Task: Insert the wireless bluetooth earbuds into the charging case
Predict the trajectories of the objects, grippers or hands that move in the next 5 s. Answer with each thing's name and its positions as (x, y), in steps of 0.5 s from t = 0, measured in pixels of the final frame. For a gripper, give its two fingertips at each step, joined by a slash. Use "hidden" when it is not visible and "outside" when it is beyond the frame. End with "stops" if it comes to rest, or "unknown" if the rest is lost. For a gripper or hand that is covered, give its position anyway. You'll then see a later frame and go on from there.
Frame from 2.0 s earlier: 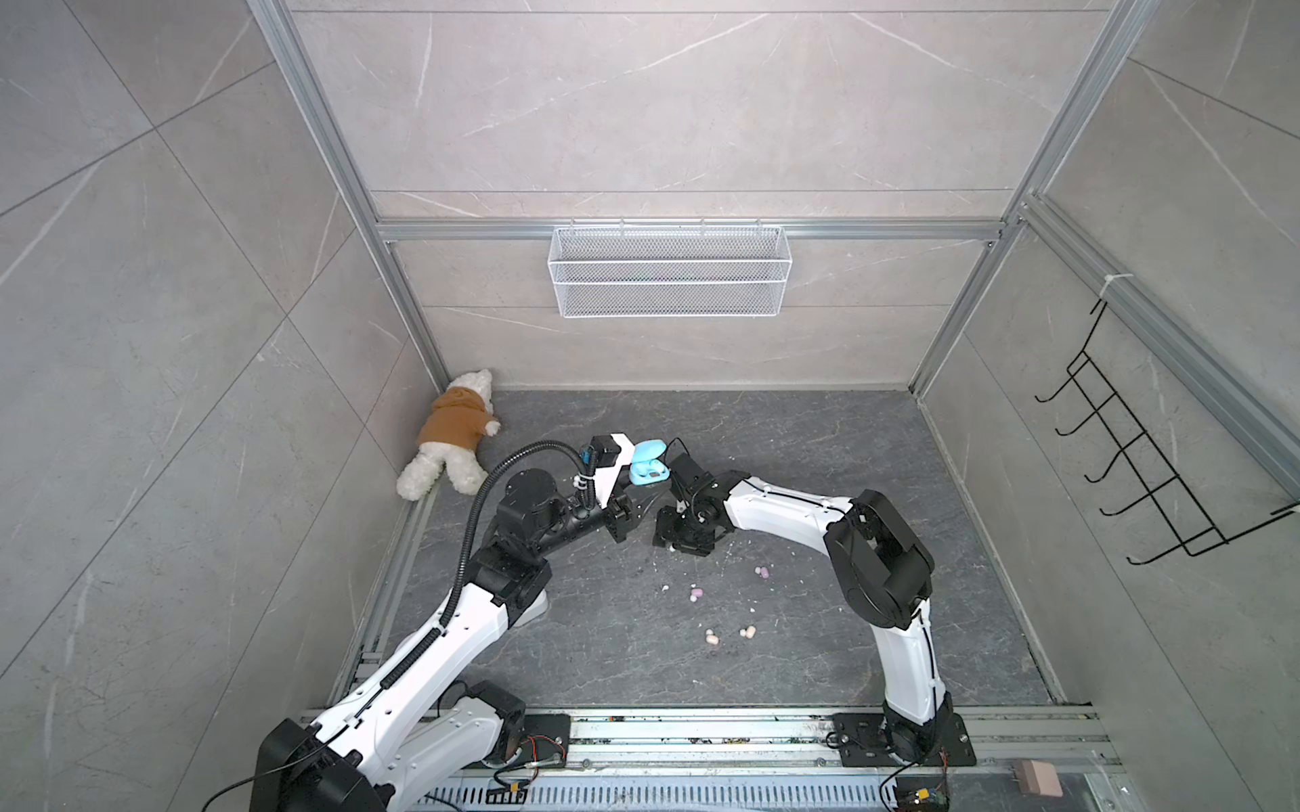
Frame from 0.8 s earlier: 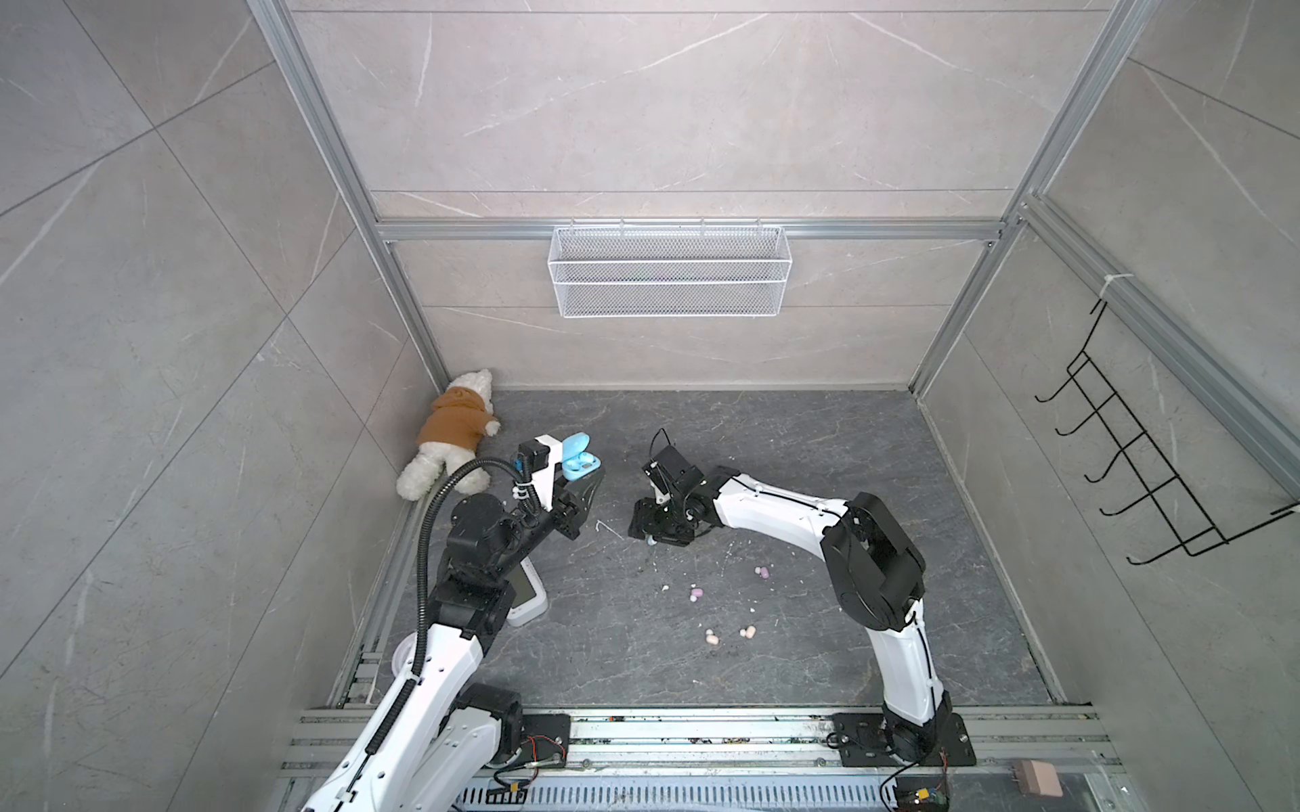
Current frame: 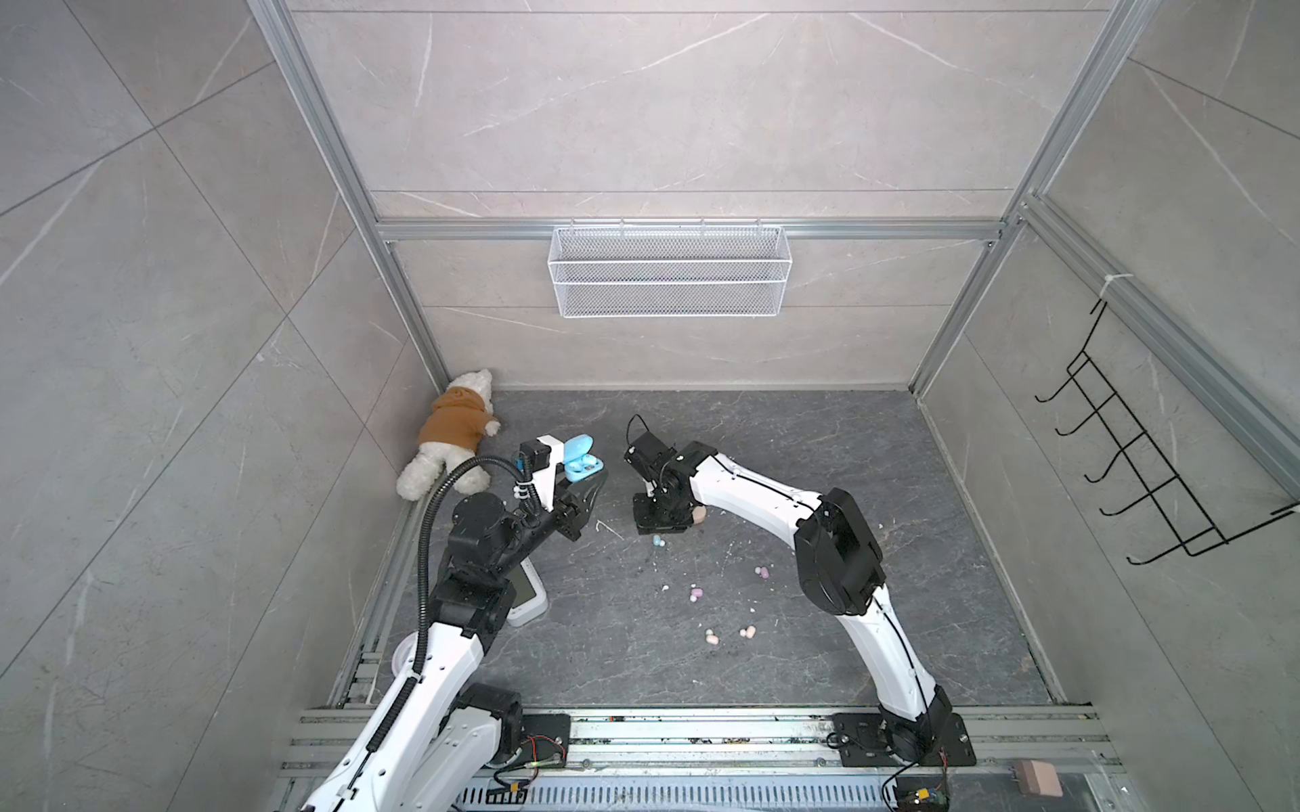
blue charging case: (581, 457) (581, 457) (581, 457) (581, 457) (585, 457) (594, 454) (646, 449) (697, 444) (721, 449) (728, 456) (729, 462)
blue earbud: (658, 540) (658, 540) (658, 540) (658, 540) (664, 539) (683, 536) (736, 498) (749, 464) (743, 454) hidden hidden
robot's left gripper: (586, 462)/(604, 473) (587, 462)/(605, 473) (587, 462)/(605, 473) (587, 462)/(604, 473) (589, 464)/(606, 475) (601, 461)/(617, 472) (654, 453)/(668, 467) (708, 442)/(719, 460) (734, 450)/(743, 471) (741, 458)/(750, 479) (745, 463)/(753, 486)
robot's right gripper: (639, 531)/(660, 530) (648, 538)/(663, 536) (650, 538)/(660, 537) (652, 540)/(662, 539) (654, 539)/(660, 538) (674, 530)/(681, 530) (730, 487)/(736, 489) (747, 450)/(752, 453) (741, 442)/(744, 445) (721, 454)/(724, 456) (714, 460)/(719, 461)

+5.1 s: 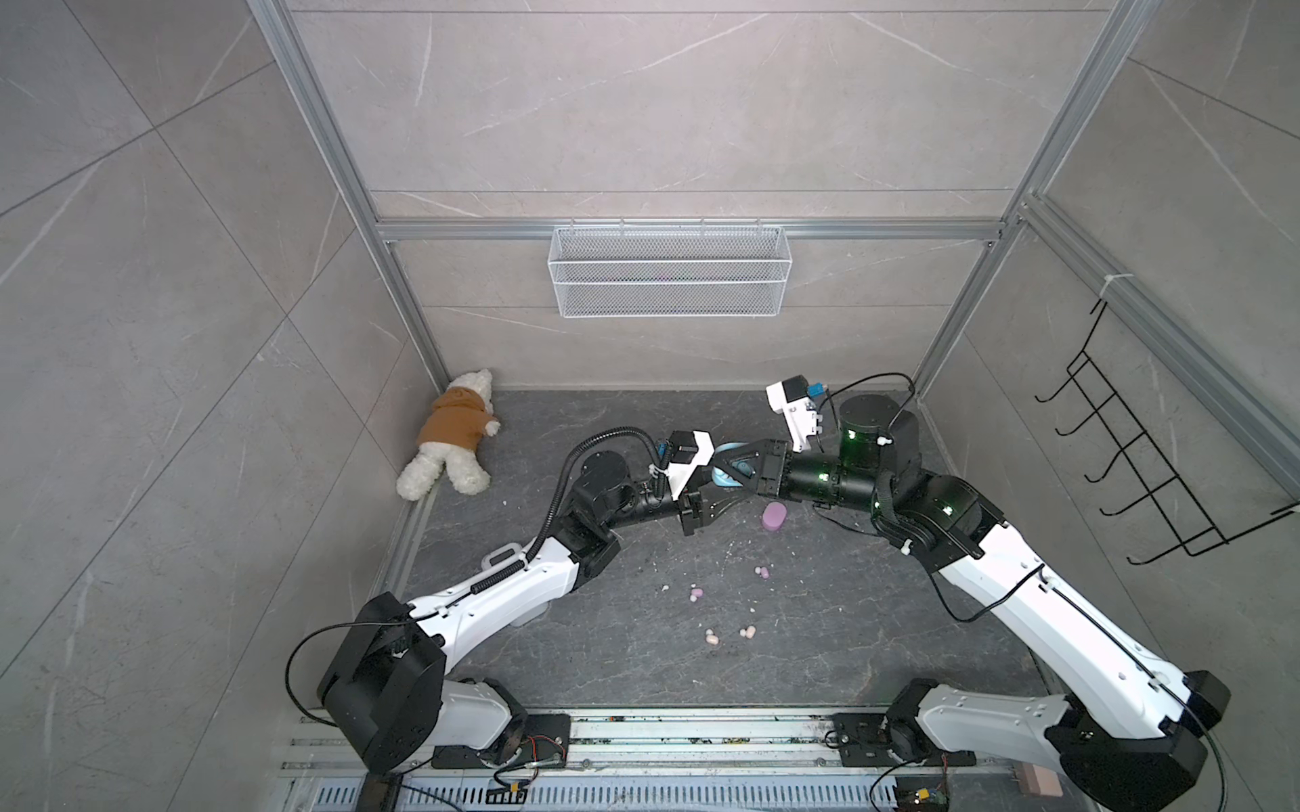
robot's right gripper: (715, 460)/(720, 462) (716, 460)/(723, 462) (718, 459)/(731, 462) (735, 449)/(752, 453) (729, 405)/(751, 407) (728, 441)/(749, 441) (735, 461)/(755, 460) (729, 476)/(753, 474) (717, 479)/(756, 477) (706, 476)/(743, 476) (707, 475)/(739, 476)

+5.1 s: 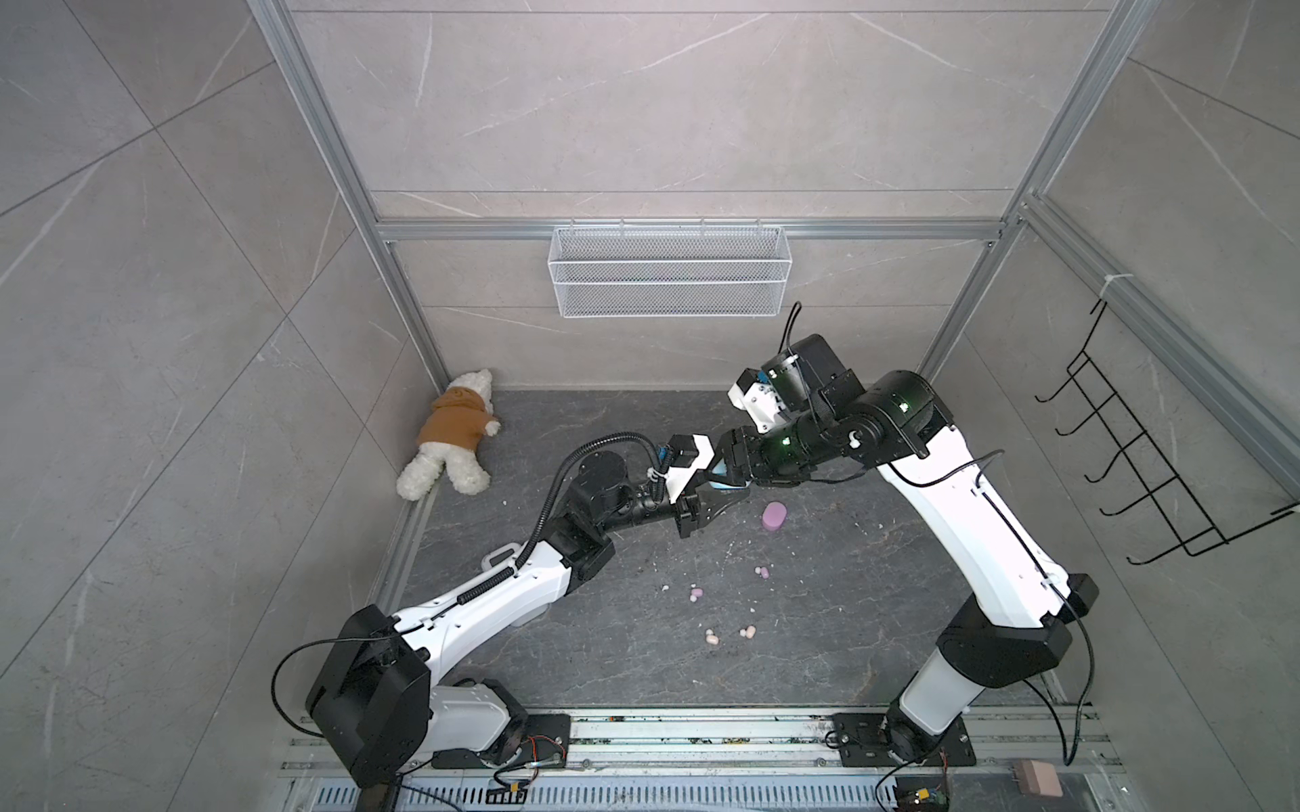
blue charging case: (727, 477) (745, 471) (817, 514) (836, 537) stops
robot's left gripper: (740, 467)/(748, 489) (732, 451)/(754, 501) (686, 459)/(720, 502) (662, 464)/(700, 502) stops
robot's right gripper: (707, 475)/(739, 476) (726, 466)/(759, 469) (799, 507)/(832, 514) (823, 533)/(854, 542) (818, 539)/(850, 550) (812, 514)/(855, 529) (772, 498)/(811, 509) (763, 495)/(788, 499) (760, 500)/(778, 503) (762, 512)/(786, 516) (755, 530)/(789, 519)

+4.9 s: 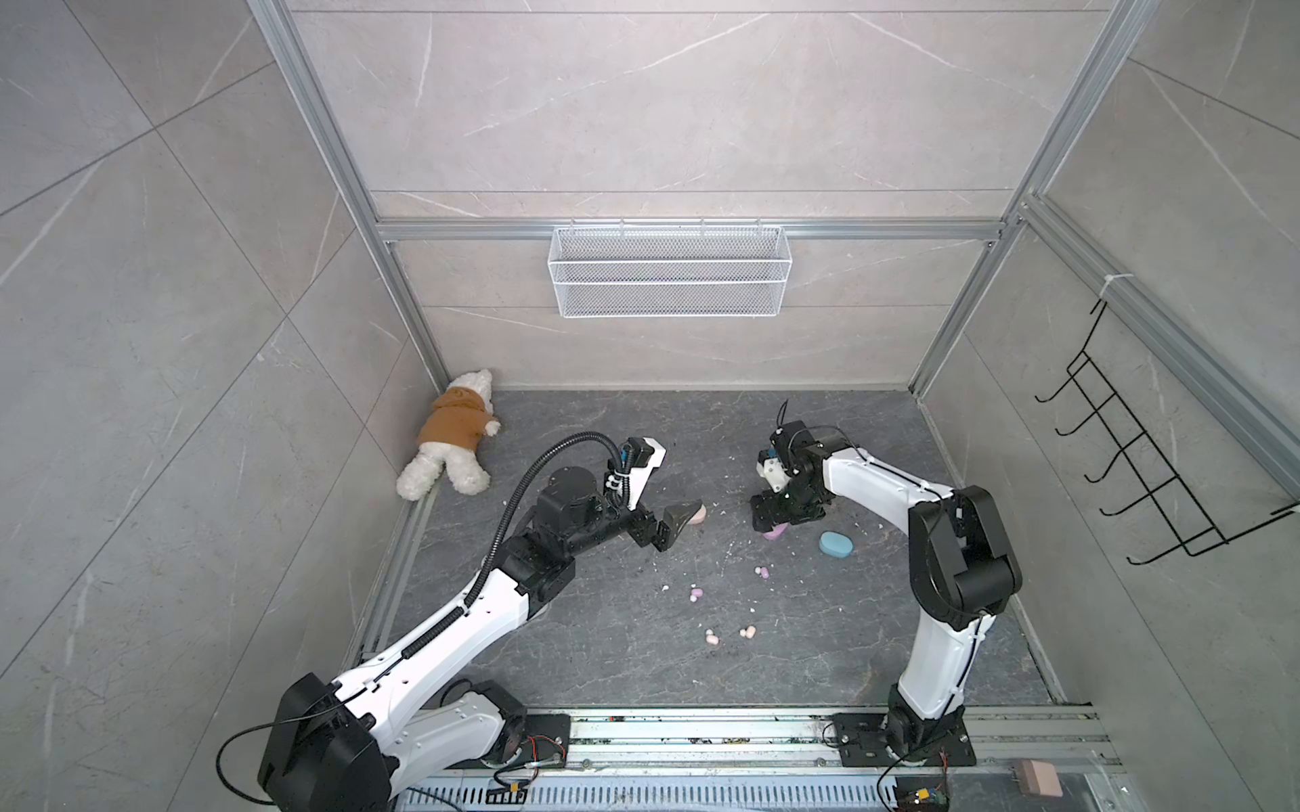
purple charging case: (776, 526) (776, 526) (774, 522) (774, 522) (774, 522) (770, 512) (766, 501) (762, 495) stops
robot's left gripper: (661, 464)/(699, 501) (661, 464)/(699, 502) (661, 467)/(699, 504) (661, 467)/(699, 504) (660, 468)/(698, 506) (676, 487)/(712, 525) (714, 498)/(742, 545) (740, 473)/(764, 521) (752, 473)/(771, 514) (756, 479)/(770, 510) (758, 482)/(769, 507)
robot's right gripper: (755, 527)/(791, 519) (750, 526)/(781, 509) (758, 535)/(785, 515) (760, 534)/(784, 517) (762, 531)/(784, 516) (769, 515)/(795, 504) (760, 491)/(790, 483) (747, 493)/(777, 488) (737, 494)/(767, 489) stops

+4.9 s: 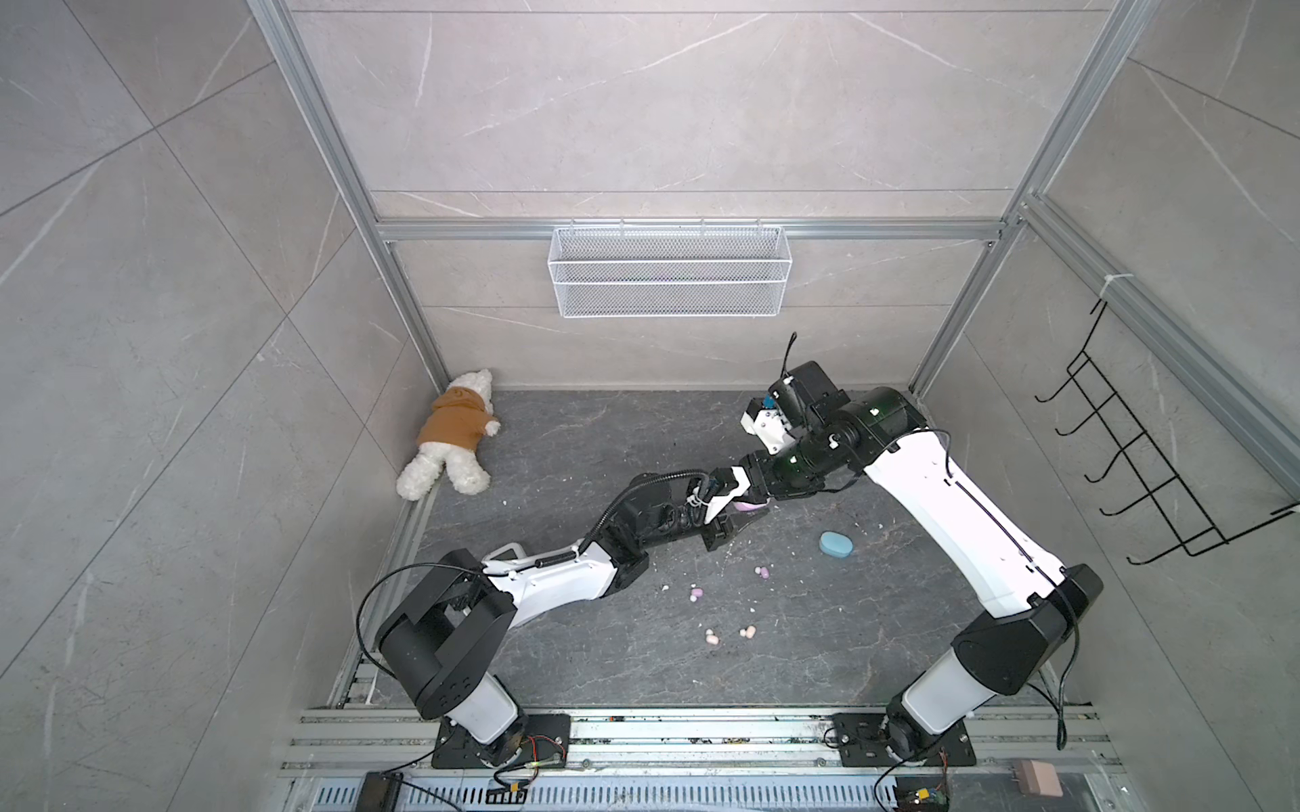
purple charging case: (752, 497) (752, 497) (752, 497) (752, 497) (752, 497) (753, 497) (742, 505) (722, 509) (719, 519) stops
robot's left gripper: (759, 482)/(770, 508) (759, 482)/(771, 509) (760, 484)/(769, 506) (760, 483)/(769, 504) (760, 481)/(770, 503) (761, 482)/(771, 504) (751, 498)/(760, 519) (729, 505)/(736, 527) (730, 520)/(735, 541) stops
robot's right gripper: (734, 497)/(764, 492) (734, 496)/(764, 492) (734, 495)/(765, 492) (732, 493)/(769, 490) (732, 491)/(775, 487) (733, 489)/(778, 486) (759, 477)/(804, 475) (787, 515)/(821, 486) (743, 534)/(763, 490) (734, 538)/(753, 494) (732, 537)/(751, 494)

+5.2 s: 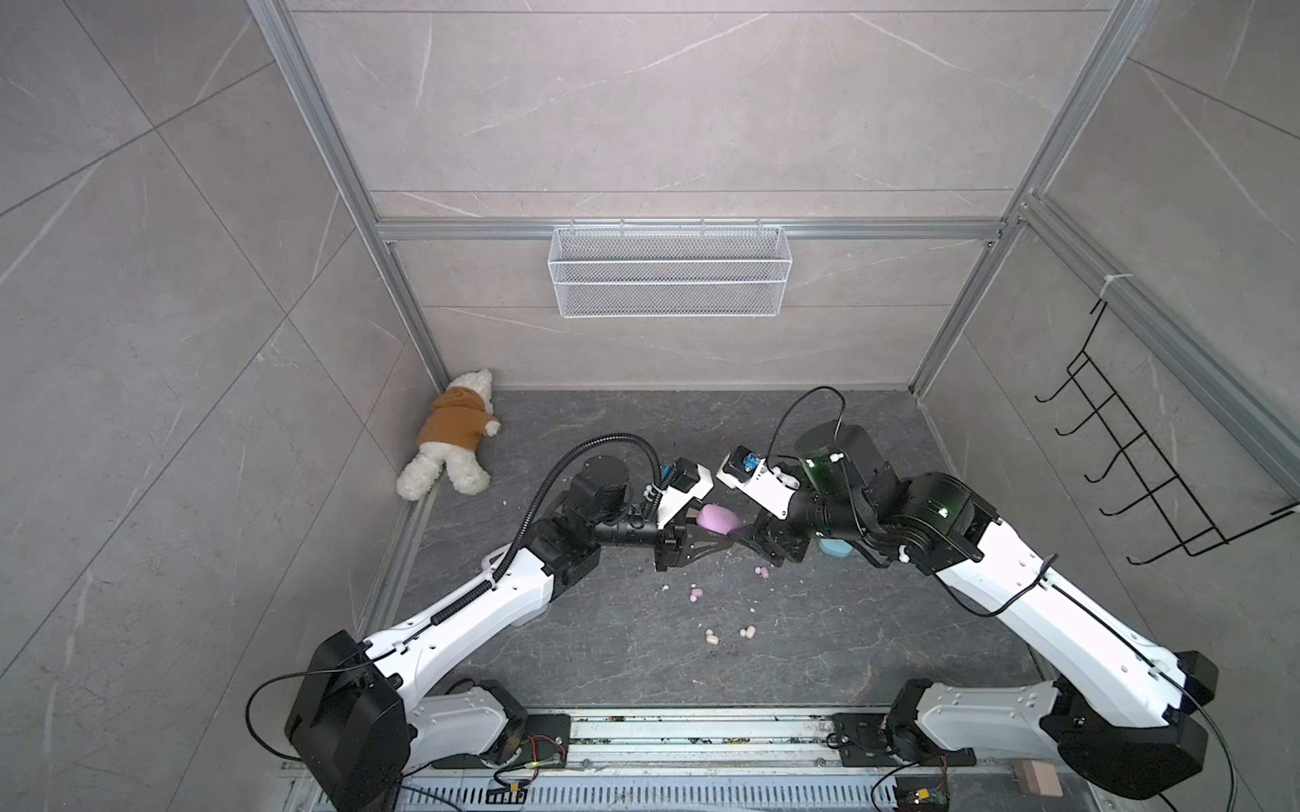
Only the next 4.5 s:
purple charging case: (717, 520) (721, 520) (717, 512) (712, 503) (703, 487) (702, 475) stops
robot's left gripper: (729, 520)/(734, 542) (729, 525)/(733, 547) (731, 523)/(734, 546) (722, 506)/(729, 528) (710, 491)/(720, 512) (711, 473)/(721, 494) stops
robot's right gripper: (731, 533)/(751, 491) (739, 508)/(766, 468) (738, 507)/(770, 462) (766, 496)/(809, 464) (768, 556)/(810, 554) (757, 581)/(777, 584) (759, 586)/(773, 588) (767, 579)/(780, 579) (767, 567)/(781, 567) (765, 559)/(786, 560)

